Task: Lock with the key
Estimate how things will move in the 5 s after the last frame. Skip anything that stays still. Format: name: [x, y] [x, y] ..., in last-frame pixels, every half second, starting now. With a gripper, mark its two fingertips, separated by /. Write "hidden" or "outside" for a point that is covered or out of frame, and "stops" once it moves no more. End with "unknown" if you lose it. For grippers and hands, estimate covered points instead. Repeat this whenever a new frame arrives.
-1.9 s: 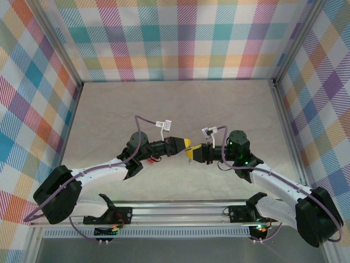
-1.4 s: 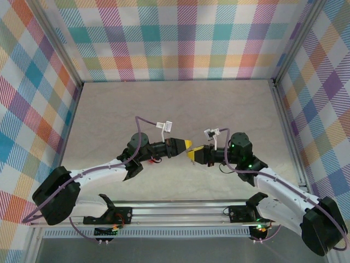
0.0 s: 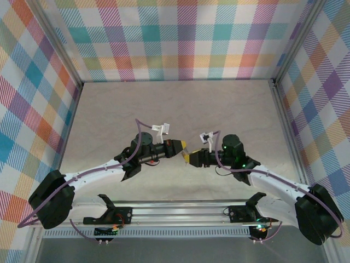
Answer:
brass padlock: [184, 154] [183, 153] [181, 155] [180, 156] [179, 158] [178, 159] [179, 158] [179, 156] [179, 156] [182, 158] [181, 161]
robot's left gripper: [185, 144]/[185, 144] [184, 145]/[184, 145] [183, 144]/[183, 144] [182, 145]/[182, 145] [177, 142]/[184, 142] [181, 145]/[186, 146] [185, 146]/[185, 148] [183, 148]/[183, 149] [180, 149]/[180, 150] [174, 142]/[177, 143] [169, 147]/[176, 148]
robot's right gripper: [185, 158]/[188, 156] [181, 156]/[183, 154] [180, 158]/[182, 157] [181, 158]/[182, 158] [181, 158]/[181, 158] [180, 160]/[180, 160] [180, 157]/[180, 157] [182, 156]/[182, 156] [182, 156]/[182, 155] [185, 159]/[185, 159] [183, 163]/[183, 163]

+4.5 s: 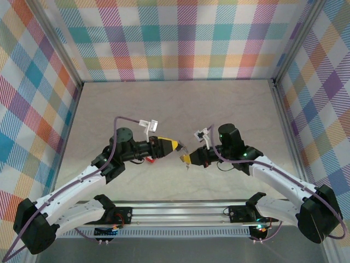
brass padlock: [182, 158] [181, 161] [180, 162] [179, 162] [179, 162] [179, 162] [179, 163] [178, 163] [176, 163] stops
robot's left gripper: [173, 142]/[177, 143] [169, 148]/[176, 148] [172, 152]/[181, 154] [172, 152]/[181, 154] [172, 153]/[181, 156] [175, 155]/[181, 157] [173, 156]/[181, 158] [168, 153]/[177, 152] [175, 151]/[181, 148] [173, 154]/[179, 151] [173, 155]/[178, 152]
robot's right gripper: [185, 159]/[185, 159] [183, 163]/[183, 163] [183, 163]/[183, 163] [182, 164]/[182, 164] [182, 165]/[182, 164] [184, 165]/[184, 165] [183, 166]/[183, 166] [182, 165]/[183, 165] [180, 165]/[180, 165] [180, 163]/[180, 163] [182, 160]/[182, 160]

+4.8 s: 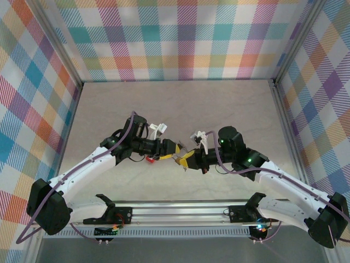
brass padlock: [177, 160] [177, 160] [177, 162] [176, 162] [175, 163] [174, 163] [174, 163] [173, 165] stops
robot's left gripper: [173, 154]/[179, 151] [169, 150]/[174, 147] [172, 145]/[174, 142] [170, 150]/[170, 149] [171, 154]/[171, 153] [171, 160]/[172, 160] stops
robot's right gripper: [181, 161]/[181, 161] [182, 161]/[182, 161] [181, 163]/[181, 163] [180, 163]/[180, 163] [180, 164]/[180, 164] [179, 162]/[179, 162] [178, 163]/[178, 163] [177, 165]/[177, 165] stops

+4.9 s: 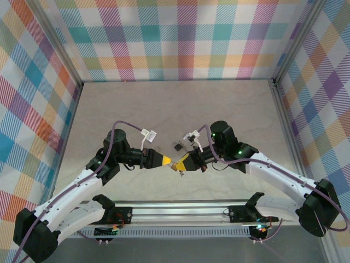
brass padlock: [173, 166] [173, 167] [173, 167] [172, 164] [171, 162] [172, 157] [173, 150] [183, 137] [188, 139] stops
silver keys on a ring: [181, 173] [180, 172] [180, 173] [179, 169] [179, 167] [180, 162] [181, 154] [189, 142] [194, 142] stops
robot's left gripper: [171, 161]/[171, 161] [170, 162]/[170, 162] [170, 162]/[170, 162] [170, 160]/[170, 160] [169, 158]/[169, 158] [169, 161]/[169, 161] [169, 146]/[169, 146] [179, 134]/[179, 134] [184, 137]/[184, 137] stops
robot's right gripper: [177, 166]/[177, 166] [177, 167]/[177, 167] [176, 167]/[176, 167] [175, 164]/[175, 164] [175, 160]/[175, 160] [177, 155]/[177, 152] [187, 155]/[193, 145] [198, 160]/[204, 149] [197, 148]/[199, 143] [197, 144]/[198, 140] [196, 142]/[197, 140]

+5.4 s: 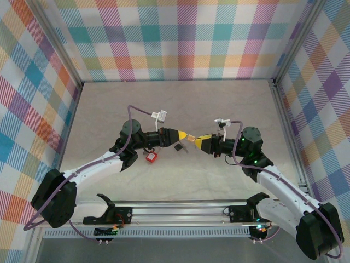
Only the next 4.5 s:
silver keys on a ring: [196, 140] [197, 140] [198, 139] [198, 139] [198, 139] [199, 139] [200, 140] [201, 141] [206, 139] [212, 138]
robot's left gripper: [186, 135]/[186, 135] [187, 134]/[187, 134] [188, 133]/[188, 133] [188, 133]/[188, 133] [188, 133]/[188, 132] [188, 132]/[188, 132] [189, 132]/[189, 132] [189, 132]/[189, 132] [185, 126]/[185, 126] [185, 129]/[185, 129]
robot's right gripper: [195, 141]/[196, 140] [197, 140]/[197, 140] [198, 139]/[198, 139] [198, 139]/[198, 139] [198, 139]/[198, 139] [199, 139]/[199, 139] [200, 140]/[200, 140] [202, 141]/[202, 141] [204, 144]/[204, 144] [212, 141]/[212, 141]

